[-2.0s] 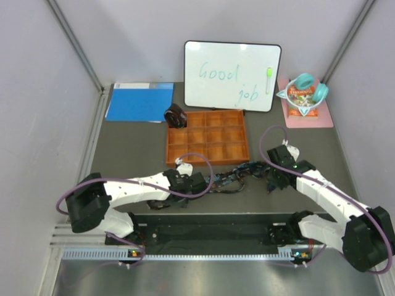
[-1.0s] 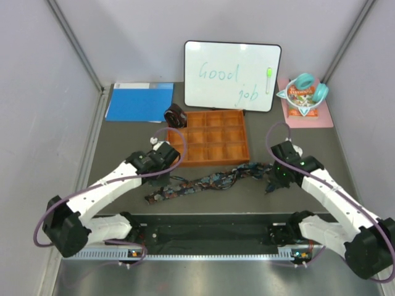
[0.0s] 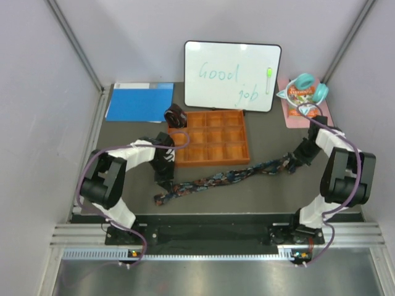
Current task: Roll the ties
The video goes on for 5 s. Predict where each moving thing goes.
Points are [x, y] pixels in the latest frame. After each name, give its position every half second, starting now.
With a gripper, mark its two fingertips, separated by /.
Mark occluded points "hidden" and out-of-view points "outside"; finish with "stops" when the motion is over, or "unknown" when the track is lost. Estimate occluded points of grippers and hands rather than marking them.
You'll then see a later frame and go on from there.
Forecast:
dark floral tie: [230, 177] [240, 175] [240, 175] [241, 176] [241, 176] [241, 176] [241, 176] [241, 176] [234, 175] [224, 174] [220, 174]
robot's left gripper: [172, 191]/[173, 191] [173, 187]/[173, 187] [174, 184]/[177, 184] [165, 167]/[170, 166] [147, 184]/[155, 177] [152, 200]/[165, 193] [154, 201]/[164, 195] [156, 197]/[165, 192] [161, 194]/[161, 194] [152, 172]/[152, 172] [140, 175]/[140, 175]
robot's right gripper: [293, 166]/[293, 166] [306, 165]/[308, 166] [305, 164]/[306, 166] [282, 148]/[299, 160] [273, 154]/[288, 166] [271, 151]/[286, 163] [270, 153]/[285, 165] [270, 155]/[285, 166] [269, 156]/[284, 168] [270, 163]/[285, 175] [271, 164]/[284, 175]

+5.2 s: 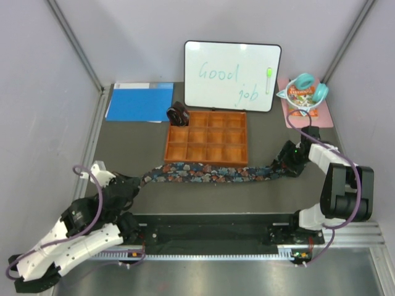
dark floral tie: [218, 175] [223, 179] [226, 179] [226, 179] [227, 179] [229, 179] [229, 179] [223, 179] stops
robot's left gripper: [139, 178]/[139, 178] [145, 183]/[145, 183] [147, 184]/[147, 184] [147, 184]/[147, 184] [147, 184]/[147, 184] [147, 184]/[147, 184] [148, 183]/[148, 183] [138, 182]/[139, 181] [123, 181]/[129, 171] [152, 192]/[161, 182] [151, 195]/[157, 184]
robot's right gripper: [272, 165]/[283, 174] [270, 163]/[282, 173] [268, 156]/[279, 167] [267, 151]/[277, 162] [270, 155]/[270, 155] [278, 152]/[278, 152] [283, 163]/[286, 165] [274, 155]/[285, 164] [250, 154]/[266, 164] [239, 161]/[256, 169] [239, 163]/[255, 171]

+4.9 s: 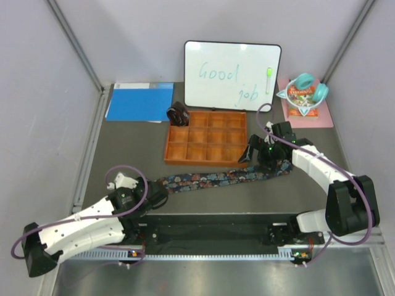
dark floral tie: [221, 179] [221, 179] [221, 179] [221, 179] [219, 179] [216, 180] [215, 180] [215, 180] [215, 180] [221, 182] [228, 187]
robot's left gripper: [152, 196]/[158, 185] [150, 194]/[158, 182] [150, 194]/[156, 185] [148, 190]/[150, 187] [142, 187]/[142, 187] [139, 189]/[141, 186] [141, 184]/[144, 178] [162, 199]/[162, 198] [164, 200]/[164, 200] [165, 197]/[165, 197] [169, 191]/[169, 191]
robot's right gripper: [239, 162]/[255, 170] [239, 165]/[255, 172] [240, 166]/[256, 174] [240, 166]/[256, 174] [240, 166]/[256, 174] [240, 166]/[256, 174] [218, 170]/[235, 170] [198, 174]/[199, 174] [189, 176]/[189, 176] [195, 180]/[195, 180] [203, 183]/[203, 183]

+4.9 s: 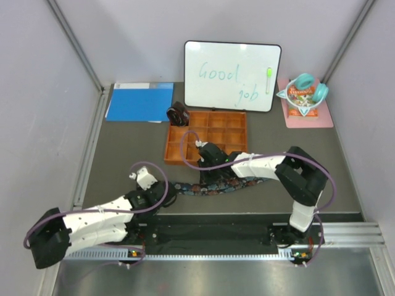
dark floral tie: [226, 186] [239, 188] [236, 188] [233, 188] [239, 181] [243, 179] stops
robot's left gripper: [168, 192]/[168, 192] [178, 185]/[178, 185] [169, 180]/[170, 179] [163, 177]/[163, 177] [153, 177]/[154, 177] [155, 178]/[156, 177] [168, 168]/[168, 168] [177, 177]/[178, 177] [168, 186]/[169, 186] [166, 188]/[166, 188] [164, 190]/[165, 190]
robot's right gripper: [201, 182]/[201, 182] [219, 181]/[219, 181] [238, 166]/[238, 166] [269, 176]/[269, 176] [283, 170]/[284, 170] [286, 163]/[288, 164] [223, 162]/[223, 162] [211, 168]/[211, 168] [208, 171]/[208, 171] [188, 166]/[188, 166] [187, 173]/[187, 173]

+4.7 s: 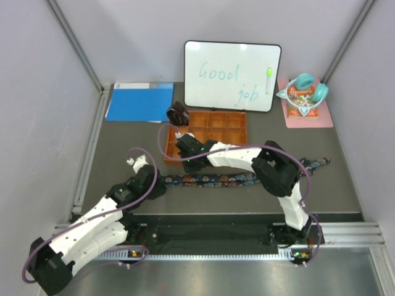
robot's left gripper: [165, 189]/[166, 188] [164, 189]/[164, 189] [157, 190]/[165, 184] [152, 191]/[161, 185] [155, 187]/[161, 182] [158, 186]/[161, 184] [159, 186]/[159, 185] [157, 185]/[157, 185] [156, 186]/[156, 186] [156, 186]/[156, 185] [156, 183]/[156, 183]
robot's right gripper: [187, 172]/[187, 172] [188, 176]/[188, 176] [191, 177]/[191, 177] [194, 179]/[196, 178] [188, 187]/[204, 181] [189, 189]/[204, 183] [187, 192]/[202, 187] [177, 184]/[177, 184] [174, 190]/[174, 190] [170, 182]/[170, 182] [172, 186]/[172, 186]

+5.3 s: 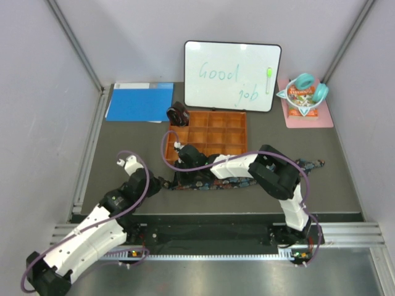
dark floral tie: [239, 181] [241, 181] [244, 180] [249, 179] [244, 179] [242, 179] [239, 179] [234, 180] stops
robot's left gripper: [159, 182]/[159, 182] [166, 182]/[167, 182] [174, 177]/[174, 177] [172, 172]/[172, 172] [157, 177]/[158, 177] [153, 176]/[153, 176] [151, 178]/[152, 177] [151, 178]/[151, 178] [151, 178]/[151, 178] [154, 178]/[154, 178] [168, 180]/[168, 180]
robot's right gripper: [172, 186]/[172, 186] [173, 186]/[173, 186] [186, 184]/[186, 184] [190, 180]/[190, 180] [172, 186]/[172, 186] [174, 187]/[174, 187] [156, 179]/[156, 179] [153, 180]/[153, 180] [165, 180]/[165, 180] [169, 183]/[169, 183] [203, 170]/[203, 170]

